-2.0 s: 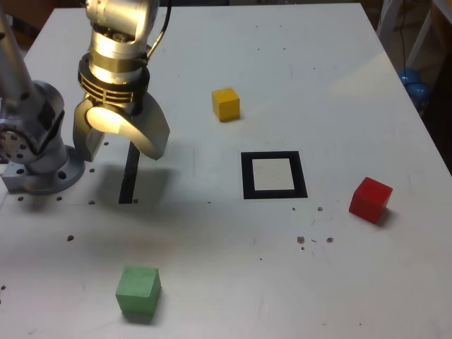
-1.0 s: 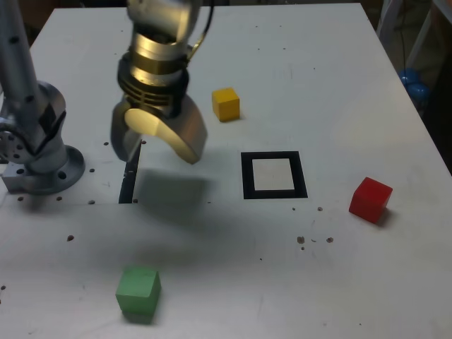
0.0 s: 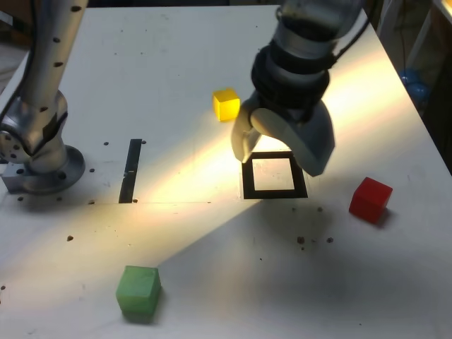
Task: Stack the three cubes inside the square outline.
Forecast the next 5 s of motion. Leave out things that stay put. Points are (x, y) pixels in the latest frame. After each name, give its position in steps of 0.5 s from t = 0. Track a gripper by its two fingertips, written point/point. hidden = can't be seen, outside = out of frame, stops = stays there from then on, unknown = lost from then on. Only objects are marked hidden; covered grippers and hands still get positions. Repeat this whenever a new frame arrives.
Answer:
red cube: (371, 200) (371, 200) (371, 200) (371, 200) (368, 195) (354, 178) (311, 156) (282, 158) (273, 163) stops
gripper: (310, 182)/(250, 150) (368, 194)/(307, 158) (399, 220)/(340, 184) (397, 232)/(354, 206) (377, 218)/(356, 206) (367, 206)/(346, 195) (316, 167)/(294, 161) (289, 170)/(268, 166) (301, 180)/(260, 173) (315, 169)/(254, 160) (259, 120)/(203, 117)

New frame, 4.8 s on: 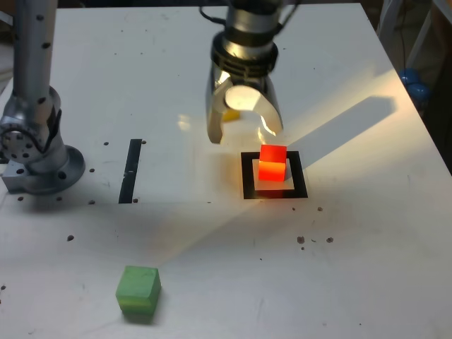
yellow cube: (226, 104) (226, 104) (226, 104) (226, 104) (231, 100) (250, 90) (271, 113) (275, 133) (273, 145) stops
gripper: (279, 138)/(220, 134) (248, 107)/(195, 105) (244, 114)/(206, 111) (228, 111)/(212, 111) (229, 111)/(214, 110) (256, 93)/(238, 92) (280, 115)/(261, 112) (285, 142)/(265, 138) (318, 155)/(256, 142) (293, 126)/(228, 116) (220, 156)/(153, 139)

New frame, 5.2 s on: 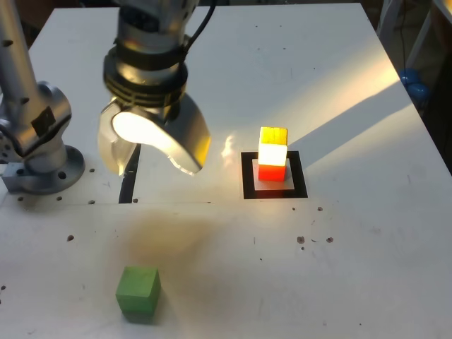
green cube: (138, 290) (138, 290) (138, 290) (138, 290) (138, 290) (132, 279) (147, 245) (194, 195) (240, 145) (272, 120) (278, 127)
gripper: (199, 177)/(130, 157) (165, 232)/(88, 209) (162, 299)/(87, 270) (147, 305)/(99, 286) (138, 294)/(114, 285) (140, 295)/(115, 286) (156, 238)/(132, 228) (218, 160)/(194, 151) (266, 124)/(243, 118) (286, 125)/(260, 117) (320, 137)/(254, 116)

